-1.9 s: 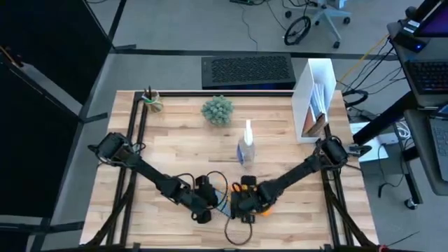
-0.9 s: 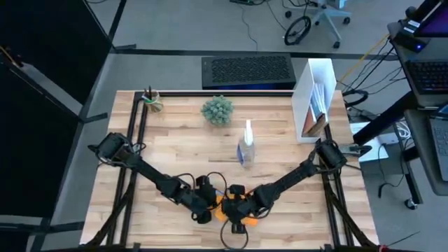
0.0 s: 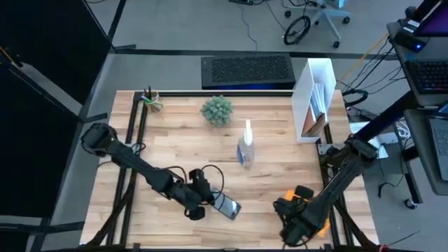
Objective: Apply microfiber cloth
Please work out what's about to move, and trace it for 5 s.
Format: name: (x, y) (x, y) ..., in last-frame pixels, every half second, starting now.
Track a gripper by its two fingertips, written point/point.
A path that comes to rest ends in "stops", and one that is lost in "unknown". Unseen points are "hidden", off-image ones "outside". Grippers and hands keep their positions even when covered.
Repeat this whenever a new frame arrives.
smartphone with pink case: (225, 204) (223, 204) (217, 200) (210, 196) (204, 193) stops
orange microfiber cloth: (306, 213) (280, 213) stops
left gripper: (211, 204)/(218, 190) (212, 206)/(221, 193) (209, 205)/(215, 190) (206, 203)/(209, 187) (202, 202)/(203, 184) (201, 193)/(202, 181) (198, 172)/(198, 170) (193, 157)/(193, 155) (193, 153)/(193, 151) (194, 158)/(194, 156) (191, 179)/(191, 177)
right gripper: (279, 215)/(281, 211) (239, 214)/(238, 204) (232, 209)/(231, 198) (225, 204)/(225, 192) (218, 200)/(218, 185) (244, 192)/(244, 187) (263, 178)/(263, 176) (271, 164)/(271, 162) (273, 156)/(273, 154) (268, 161)/(268, 158) (250, 180)/(250, 178)

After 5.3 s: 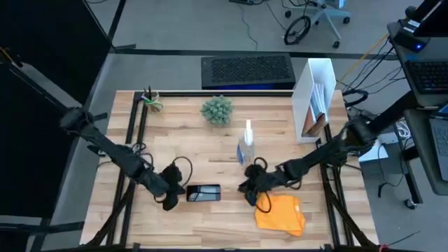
smartphone with pink case: (204, 193) (204, 193) (206, 193) (207, 194) (210, 191) (212, 189) (216, 189) (220, 191) (223, 193) (229, 196) (232, 195)
left gripper: (186, 193)/(186, 190) (185, 196)/(186, 194) (188, 196)/(189, 193) (190, 195)/(191, 192) (198, 194)/(199, 188) (206, 193)/(207, 184) (211, 193)/(212, 184) (214, 193)/(215, 186) (216, 193)/(218, 189) (222, 193)/(224, 191) (226, 192)/(228, 190)
right gripper: (238, 190)/(239, 187) (226, 195)/(231, 187) (223, 198)/(227, 189) (220, 200)/(223, 191) (222, 196)/(224, 189) (224, 191)/(226, 186) (229, 193)/(230, 187) (235, 198)/(235, 189) (240, 203)/(241, 191) (238, 200)/(238, 190) (235, 198)/(236, 192)

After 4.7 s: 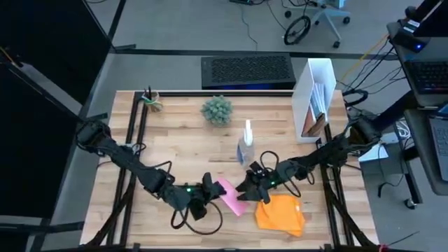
smartphone with pink case: (231, 197) (233, 194) (230, 188) (232, 186) (236, 177) (236, 174) (234, 172) (227, 164) (225, 137) (234, 138) (232, 143)
left gripper: (224, 194)/(226, 192) (227, 190)/(229, 189) (225, 185)/(227, 183) (216, 188)/(216, 185) (218, 187)/(216, 180) (230, 185)/(227, 178) (236, 179)/(232, 170) (234, 168)/(230, 162) (228, 144)/(225, 139) (235, 146)/(232, 139) (233, 150)/(230, 144)
right gripper: (237, 199)/(235, 189) (234, 198)/(237, 194) (230, 192)/(234, 189) (233, 191)/(236, 188) (236, 183)/(239, 180) (234, 179)/(240, 175) (235, 178)/(240, 171) (242, 174)/(244, 162) (257, 156)/(260, 139) (253, 155)/(254, 139) (254, 160)/(257, 143)

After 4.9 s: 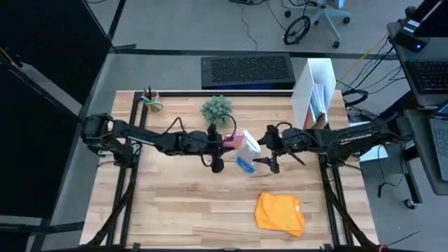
smartphone with pink case: (233, 141) (231, 149) (233, 154) (232, 148) (232, 147) (232, 147) (229, 151) (227, 156) (224, 160) (222, 152) (219, 136)
clear spray bottle: (247, 152) (250, 152) (246, 150) (243, 143) (244, 142) (244, 141) (244, 146) (243, 151) (243, 157) stops
left gripper: (234, 148)/(231, 143) (231, 156)/(228, 151) (234, 161)/(231, 155) (233, 155)/(230, 149) (232, 154)/(230, 148) (232, 153)/(229, 147) (229, 157)/(227, 151) (226, 161)/(224, 154) (223, 165)/(222, 158) (221, 158)/(219, 152) (219, 142)/(216, 137)
right gripper: (252, 160)/(255, 143) (260, 158)/(262, 143) (258, 155)/(261, 140) (252, 166)/(253, 150) (250, 162)/(252, 146) (249, 158)/(252, 142) (250, 163)/(252, 147) (250, 168)/(252, 151) (251, 172)/(251, 156) (255, 158)/(255, 140) (257, 150)/(258, 131)

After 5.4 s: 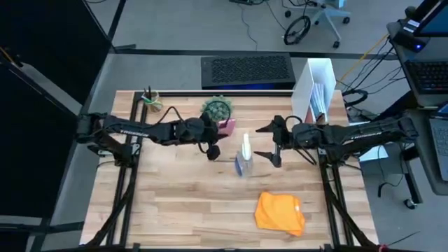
smartphone with pink case: (226, 127) (229, 127) (231, 129) (235, 127) (240, 126) (236, 130) (226, 139) (216, 147) (209, 170) (209, 194) (218, 204)
clear spray bottle: (244, 157) (244, 157) (243, 157) (243, 157) (243, 157) (245, 160) (249, 164) (253, 168) stops
left gripper: (228, 135)/(225, 130) (232, 135)/(228, 130) (234, 137)/(230, 131) (238, 137)/(234, 130) (241, 137)/(238, 130) (236, 140)/(234, 133) (225, 147)/(224, 139) (213, 153)/(213, 145) (207, 174)/(209, 167) (206, 197)/(209, 191) (211, 206)/(213, 200)
right gripper: (253, 152)/(255, 131) (253, 160)/(252, 139) (246, 158)/(246, 135) (246, 158)/(246, 136) (245, 158)/(246, 137) (249, 160)/(250, 139) (256, 162)/(255, 142) (263, 165)/(261, 145) (270, 174)/(269, 156) (272, 191)/(275, 175) (269, 219)/(270, 200)

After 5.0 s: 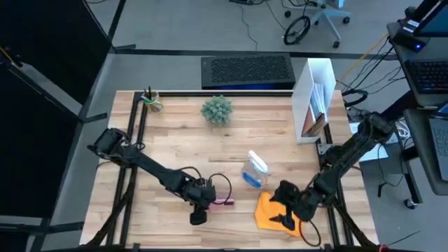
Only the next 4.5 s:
orange microfiber cloth: (280, 213) (279, 213) (279, 213) (277, 211) (276, 211) (270, 209) (253, 207) (237, 206) (234, 206) (242, 206)
clear spray bottle: (255, 170) (255, 170) (255, 170) (255, 170) (255, 170) (255, 170) (246, 166) (238, 161) (234, 159) (234, 158)
left gripper: (211, 206)/(213, 200) (211, 206)/(213, 200) (212, 208)/(215, 196) (211, 211)/(211, 197) (211, 216)/(208, 202) (214, 217)/(209, 203) (215, 216)/(210, 202) stops
right gripper: (269, 219)/(270, 200) (269, 220)/(270, 202) (268, 220)/(270, 203) (267, 217)/(268, 202) (266, 216)/(266, 202) (262, 210)/(262, 205) (245, 209)/(245, 204) (228, 207)/(228, 203) (224, 206)/(223, 203) (231, 204)/(230, 201)

